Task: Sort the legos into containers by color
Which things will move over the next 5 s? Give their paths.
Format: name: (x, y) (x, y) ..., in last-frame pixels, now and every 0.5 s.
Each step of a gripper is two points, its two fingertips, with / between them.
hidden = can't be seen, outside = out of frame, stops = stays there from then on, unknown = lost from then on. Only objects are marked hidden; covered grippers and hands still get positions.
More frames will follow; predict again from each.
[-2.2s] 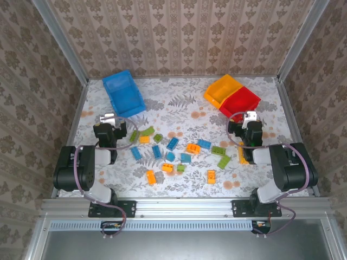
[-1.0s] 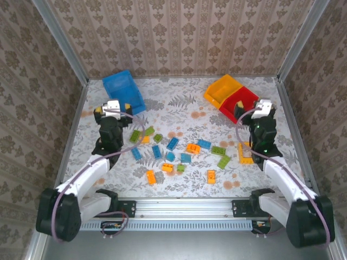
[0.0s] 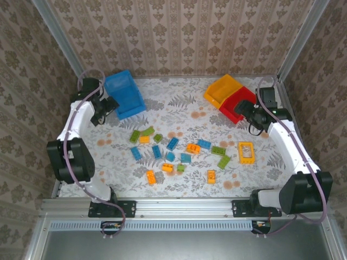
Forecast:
blue bin: (124, 94) (124, 94) (128, 95) (143, 100) (159, 110) (160, 110) (160, 106) stops
yellow bin: (223, 91) (223, 91) (223, 91) (220, 93) (204, 103) (197, 115) (192, 113) stops
red bin: (240, 105) (240, 105) (240, 105) (237, 105) (226, 109) (222, 116) (216, 113) stops
long green brick: (147, 132) (147, 132) (147, 132) (148, 133) (149, 138) (149, 142) stops
small green brick: (158, 138) (158, 138) (158, 138) (158, 138) (158, 140) (159, 145) stops
robot's left gripper: (100, 120)/(114, 108) (106, 108)/(115, 101) (113, 101)/(115, 100) (129, 103)/(131, 103) (145, 113)/(147, 113) (145, 114)/(147, 114) (146, 108)/(148, 108) (144, 109)/(151, 109) (137, 106)/(147, 103) (135, 139)/(142, 135) (143, 175)/(154, 170)
robot's right gripper: (239, 109)/(252, 119) (238, 108)/(252, 118) (242, 106)/(255, 116) (243, 108)/(250, 112) (237, 111)/(239, 111) (231, 117)/(234, 117) (224, 112)/(226, 112) (221, 110)/(230, 110) (226, 101)/(237, 102) (205, 118)/(216, 118) (180, 153)/(191, 149)

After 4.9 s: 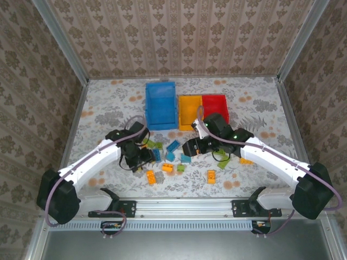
orange rectangular brick: (151, 177) (151, 173) (152, 170) (154, 156) (162, 115) (165, 115) hidden hidden (168, 119) stops
robot's left gripper: (142, 168)/(152, 163) (147, 181)/(158, 176) (147, 180)/(155, 177) (154, 153)/(160, 151) (159, 115)/(165, 114) (163, 117)/(169, 116) (161, 116)/(169, 115) (156, 113)/(166, 112) (149, 135)/(161, 136) (152, 133)/(163, 134) (155, 132)/(166, 134)
robot's right gripper: (183, 150)/(194, 146) (179, 156)/(189, 151) (179, 157)/(189, 152) (179, 146)/(189, 141) (188, 114)/(200, 112) (190, 112)/(203, 111) (199, 121)/(212, 121) (205, 126)/(218, 128) (203, 142)/(216, 143) (200, 134)/(209, 145) (205, 134)/(206, 147)

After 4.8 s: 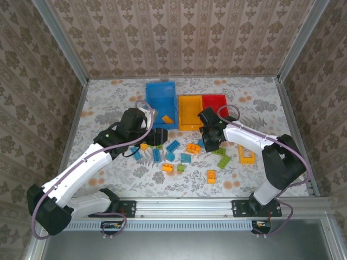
light blue rectangular brick: (204, 144) (204, 144) (204, 144) (207, 141) hidden hidden (216, 116) (214, 118) stops
robot's left gripper: (155, 132)/(166, 134) (155, 132)/(166, 134) (155, 132)/(167, 134) (155, 132)/(167, 134) (155, 131)/(166, 133) (162, 125)/(173, 127) (174, 122)/(185, 124) (175, 121)/(186, 123) (173, 125)/(184, 129) (169, 136)/(179, 141) (170, 138)/(180, 143)
robot's right gripper: (204, 135)/(207, 147) (204, 135)/(205, 147) (204, 141)/(204, 148) (207, 140)/(207, 146) (216, 132)/(218, 137) (223, 120)/(228, 123) (215, 113)/(220, 115) (211, 114)/(220, 117) (220, 116)/(230, 121) (220, 155)/(231, 161) (219, 164)/(228, 169)

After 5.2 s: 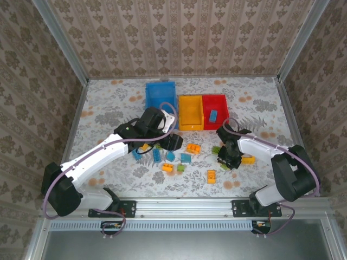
long green brick: (227, 164) hidden hidden hidden hidden hidden (192, 116) (192, 116) hidden (192, 116) (192, 116)
orange rounded brick: (193, 148) (193, 148) (193, 148) hidden hidden hidden (193, 148) (193, 148) hidden hidden (158, 119)
robot's left gripper: (171, 138)/(181, 142) (162, 120)/(173, 122) (157, 117)/(169, 118) (156, 119)/(167, 120) (179, 139)/(189, 143) (189, 142)/(195, 156) (192, 141)/(196, 155) (194, 144)/(195, 149) (170, 119)/(174, 123) (156, 113)/(160, 116) (154, 115)/(162, 121)
robot's right gripper: (223, 164)/(226, 166) (199, 129)/(203, 130) (188, 122)/(195, 124) (191, 116)/(200, 118) (217, 133)/(227, 135) (221, 146)/(234, 150) (221, 148)/(233, 153) (220, 147)/(231, 152) (197, 139)/(207, 140) (183, 126)/(192, 126) (187, 127)/(197, 128)

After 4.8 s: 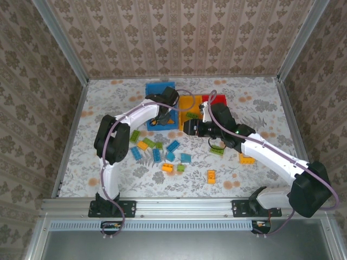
long green brick: (217, 150) (217, 150) (217, 150) (217, 150) (215, 144) (201, 123) (190, 118) hidden hidden hidden hidden
robot's left gripper: (155, 115)/(161, 120) (153, 113)/(161, 119) (167, 120)/(180, 129) (175, 126)/(187, 136) (174, 126)/(186, 135) (160, 120)/(175, 127) (155, 121)/(170, 126) (153, 122)/(168, 127) (190, 124)/(202, 129) (228, 145)/(239, 147) (232, 149)/(244, 149)
robot's right gripper: (183, 126)/(193, 127) (204, 128)/(214, 132) (218, 145)/(225, 157) (215, 143)/(217, 156) (217, 147)/(217, 151) (197, 119)/(201, 122) (188, 116)/(193, 119) (187, 113)/(196, 118) (228, 121)/(238, 126) (250, 130)/(264, 136) (256, 138)/(271, 144)

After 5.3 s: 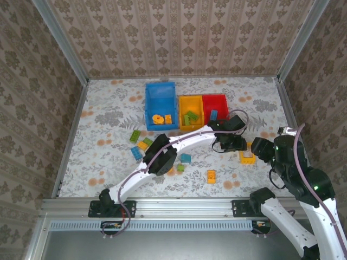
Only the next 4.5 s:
yellow window frame brick: (246, 153) (239, 149) (219, 137) (168, 104) (162, 98) (164, 101) (166, 103) stops
robot's left gripper: (234, 150)/(243, 150) (234, 152)/(237, 151) (217, 135)/(218, 135) (159, 102)/(160, 101) (155, 99)/(157, 99) (157, 99)/(158, 99) (158, 101)/(163, 100) (157, 99)/(166, 97) (155, 115)/(166, 113) (145, 145)/(156, 146)
robot's right gripper: (257, 140)/(272, 146) (256, 141)/(271, 147) (250, 139)/(265, 144) (203, 130)/(216, 129) (180, 115)/(193, 113) (166, 115)/(180, 110) (168, 115)/(182, 110) (179, 123)/(194, 116) (190, 159)/(198, 144) (190, 165)/(193, 149)

